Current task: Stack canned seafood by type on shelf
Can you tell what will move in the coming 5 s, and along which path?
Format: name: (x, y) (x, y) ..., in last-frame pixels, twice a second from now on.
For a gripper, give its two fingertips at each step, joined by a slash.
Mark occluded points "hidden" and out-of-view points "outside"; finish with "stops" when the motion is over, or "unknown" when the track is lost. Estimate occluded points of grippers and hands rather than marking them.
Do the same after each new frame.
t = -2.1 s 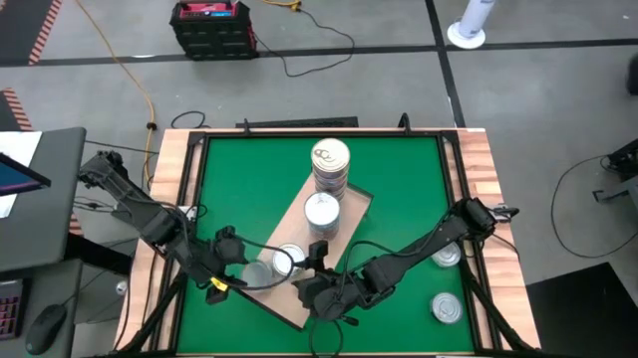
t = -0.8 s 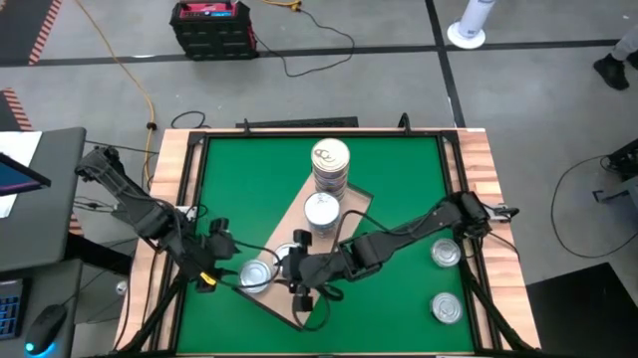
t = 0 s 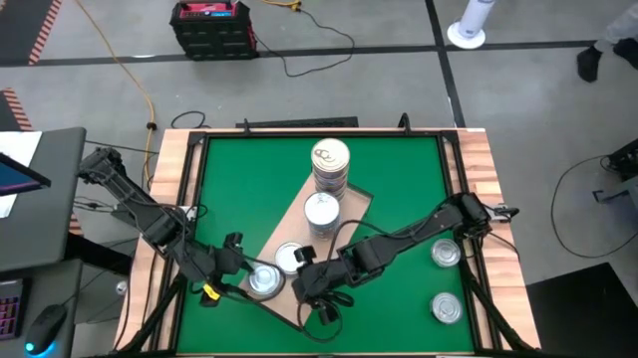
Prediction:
silver seafood can: (264, 280) (262, 275) (267, 280) (273, 286) (276, 286) (275, 284) (271, 284) (258, 274) (256, 274) (258, 273) (263, 281)
robot's left gripper: (253, 273)/(247, 292) (247, 262)/(242, 281) (249, 256)/(245, 274) (263, 273)/(257, 292) (263, 277)/(257, 295) (265, 272)/(260, 291) (265, 271)/(260, 290) (273, 260)/(270, 279) (257, 247)/(253, 267) (244, 256)/(240, 274) (249, 268)/(242, 286)
robot's right gripper: (297, 299)/(292, 285) (297, 306)/(295, 291) (291, 295)/(290, 279) (293, 292)/(288, 278) (307, 304)/(302, 290) (294, 296)/(291, 282) (287, 292)/(284, 277) (282, 287)/(281, 274) (290, 286)/(290, 275) (287, 291)/(286, 280) (287, 295)/(286, 285)

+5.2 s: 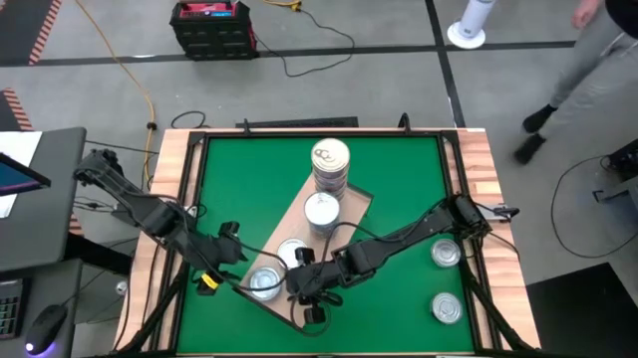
silver seafood can: (265, 283) (269, 284) (268, 283) (273, 277) (283, 271) (288, 264) (294, 250) stops
robot's left gripper: (246, 263)/(241, 279) (257, 270)/(252, 286) (259, 272)/(253, 288) (263, 264)/(260, 280) (272, 253)/(269, 269) (278, 237)/(278, 252) (282, 226)/(283, 240) (280, 224)/(282, 239) (277, 218)/(278, 233) (261, 224)/(261, 240) (257, 210)/(259, 224)
robot's right gripper: (288, 298)/(287, 288) (287, 294)/(286, 284) (282, 289)/(282, 279) (287, 283)/(287, 273) (292, 286)/(293, 276) (292, 275)/(294, 266) (301, 262)/(304, 256) (304, 267)/(307, 261) (321, 271)/(323, 265) (381, 271)/(382, 264) (434, 287)/(432, 279)

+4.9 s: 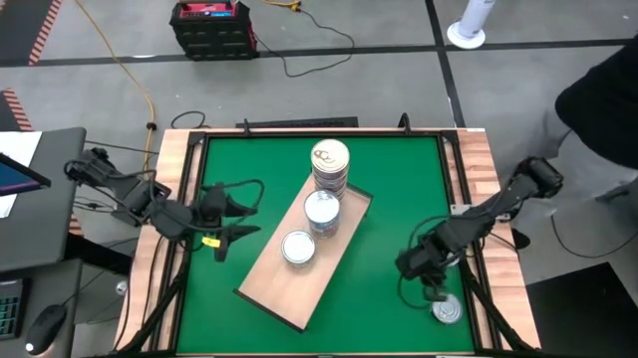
blue-label seafood can: (446, 308) (446, 308) (446, 308) (436, 303) (424, 297) (419, 301) (416, 304) hidden hidden hidden hidden
robot's left gripper: (258, 214)/(260, 228) (253, 196)/(257, 208) (253, 197)/(257, 209) (254, 201)/(257, 213) (254, 203)/(257, 215) (255, 205)/(257, 217) (254, 200)/(257, 212) (253, 199)/(257, 211) (254, 199)/(257, 212) (256, 210)/(256, 226) (255, 203)/(254, 220)
robot's right gripper: (425, 283)/(425, 276) (445, 295)/(441, 284) (437, 295)/(435, 289) (426, 282)/(425, 278) (419, 261)/(419, 261) (418, 273)/(416, 267) (424, 310)/(410, 288) (425, 309)/(413, 292) (423, 315)/(415, 304) (352, 305)/(351, 295) (317, 269)/(319, 265)

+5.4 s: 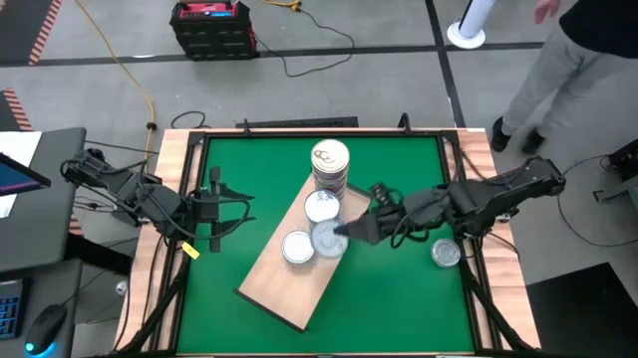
blue-label seafood can: (330, 239) (334, 217) (334, 204) (328, 204) (325, 204) stops
robot's left gripper: (255, 200)/(256, 217) (269, 200)/(270, 217) (288, 209)/(287, 227) (299, 200)/(297, 216) (307, 202)/(306, 218) (307, 203)/(305, 219) (314, 207)/(313, 223) (310, 202)/(310, 218) stops
robot's right gripper: (335, 236)/(338, 233) (343, 203)/(348, 205) (341, 194)/(345, 199) (331, 196)/(335, 202) (332, 189)/(337, 196) (331, 189)/(338, 198) (331, 185)/(338, 195) (329, 188)/(336, 198) (333, 197)/(341, 205) stops

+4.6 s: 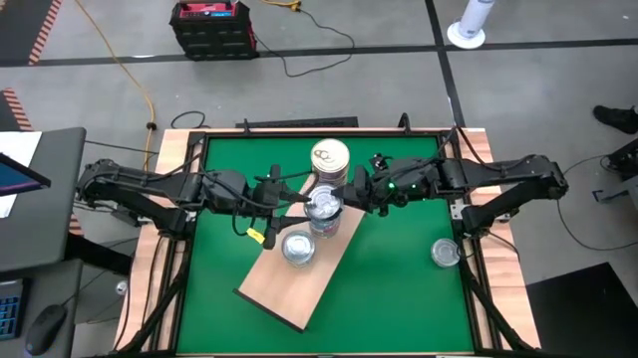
green-label seafood can: (445, 253) (445, 253) (445, 253) (445, 253) (443, 257) (424, 269) (401, 281) (403, 283) (415, 270) stops
robot's left gripper: (311, 202)/(311, 219) (312, 201)/(312, 218) (294, 200)/(292, 216) (287, 224)/(283, 238) (256, 192)/(256, 205) (252, 188)/(252, 200) (252, 187)/(252, 201) (251, 188)/(251, 202) (249, 188)/(248, 202) stops
robot's right gripper: (333, 194)/(341, 202) (334, 196)/(342, 204) (382, 232)/(392, 225) (426, 250)/(432, 235) (445, 255)/(449, 245) (413, 279)/(415, 271) (409, 274)/(412, 267) (412, 272)/(414, 269) (418, 255)/(419, 255) (410, 250)/(413, 246) (408, 269)/(423, 255)

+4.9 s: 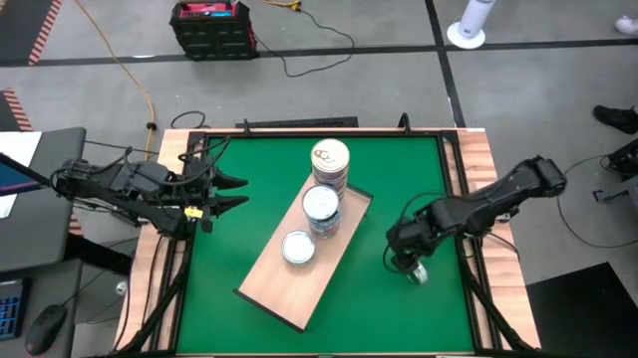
green-label seafood can: (416, 271) (418, 271) (414, 272) (413, 269) (406, 270) (374, 264) (341, 259) (324, 250) (318, 248) (312, 245) (306, 245)
robot's left gripper: (248, 184)/(249, 197) (248, 187)/(249, 201) (248, 188)/(248, 203) (248, 190)/(248, 205) (248, 190)/(248, 205) (266, 232)/(262, 246) (295, 241)/(292, 260) (303, 233)/(304, 252) (302, 247)/(298, 267) (306, 239)/(304, 256) (300, 239)/(299, 251)
robot's right gripper: (408, 267)/(422, 253) (414, 276)/(428, 263) (407, 276)/(422, 265) (410, 271)/(425, 260) (408, 272)/(419, 262) (386, 276)/(390, 267) (345, 267)/(345, 255) (325, 258)/(325, 244) (320, 254)/(320, 240) (318, 252)/(319, 238) (316, 253)/(318, 229)

